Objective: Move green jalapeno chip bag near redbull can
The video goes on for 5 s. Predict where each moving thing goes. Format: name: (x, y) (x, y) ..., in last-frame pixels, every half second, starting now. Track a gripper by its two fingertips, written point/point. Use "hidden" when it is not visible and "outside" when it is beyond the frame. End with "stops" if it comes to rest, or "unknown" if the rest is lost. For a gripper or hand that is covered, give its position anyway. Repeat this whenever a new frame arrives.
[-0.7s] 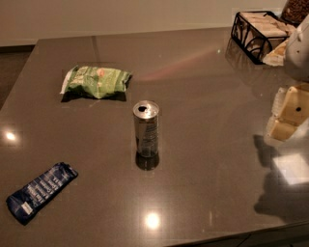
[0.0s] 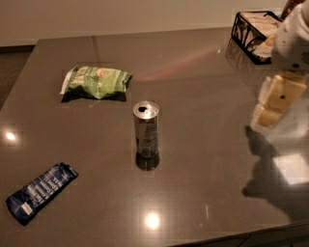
green jalapeno chip bag: (96, 82) (96, 82) (96, 82) (96, 82) (96, 82) (96, 82) (96, 82) (96, 82) (96, 82) (98, 80) (105, 78)
robot gripper: (257, 129)/(254, 53) (233, 102)/(237, 36) (208, 88)/(217, 29) (184, 81)/(196, 27) (160, 83)/(172, 36) (140, 86)/(153, 43) (127, 90)/(139, 51) (116, 94)/(127, 58) (106, 97)/(114, 65) (111, 91)/(114, 74) (120, 84)/(121, 71)

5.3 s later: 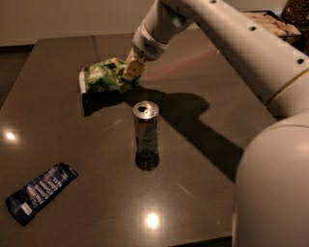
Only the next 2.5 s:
green jalapeno chip bag: (110, 76) (124, 85) (138, 93) (148, 99) (151, 102) (156, 109)
robot gripper: (126, 79)/(126, 70) (142, 85)/(140, 74) (158, 91)/(154, 78) (169, 96)/(163, 82) (171, 99)/(165, 84) (171, 104)/(164, 84)

